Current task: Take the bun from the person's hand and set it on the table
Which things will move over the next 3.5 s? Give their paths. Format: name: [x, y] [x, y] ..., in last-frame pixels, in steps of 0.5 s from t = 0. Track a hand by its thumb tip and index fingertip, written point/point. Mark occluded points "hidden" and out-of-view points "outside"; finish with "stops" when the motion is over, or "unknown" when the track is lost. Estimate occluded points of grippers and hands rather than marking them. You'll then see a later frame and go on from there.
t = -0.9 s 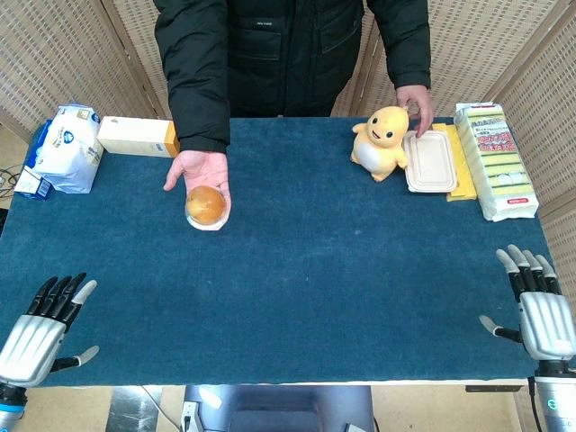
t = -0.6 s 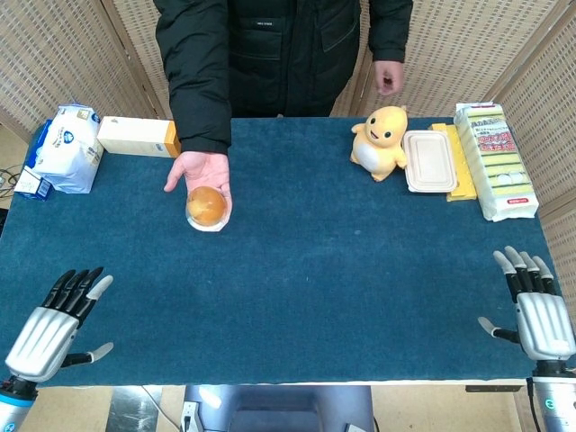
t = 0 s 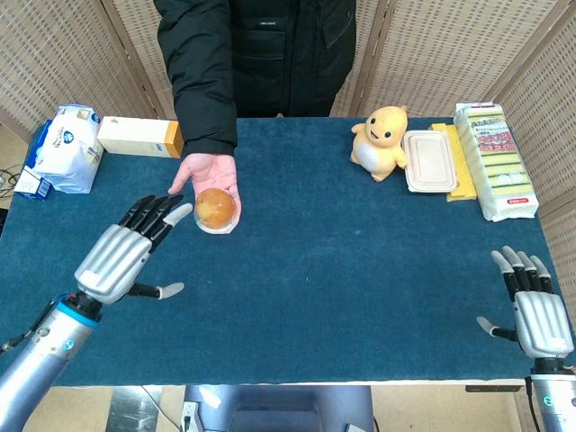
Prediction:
golden bun in paper cup: [215, 210] [221, 210] [219, 208] [217, 204] [208, 209] [157, 238] [167, 263] [171, 274]
left robot hand: [183, 285]/[191, 206] [236, 249]/[249, 174] [232, 222]/[235, 169] [233, 216]/[228, 181] [222, 223]/[219, 181] [169, 249]/[167, 214] [173, 274]/[176, 232] [148, 290]/[146, 232]
human hand on the left: [170, 192]/[203, 223] [169, 190]/[209, 223] [166, 185]/[208, 221] [160, 184]/[207, 219] [171, 179]/[219, 225] [174, 175]/[221, 215] [177, 173]/[223, 212] [178, 172]/[224, 211]

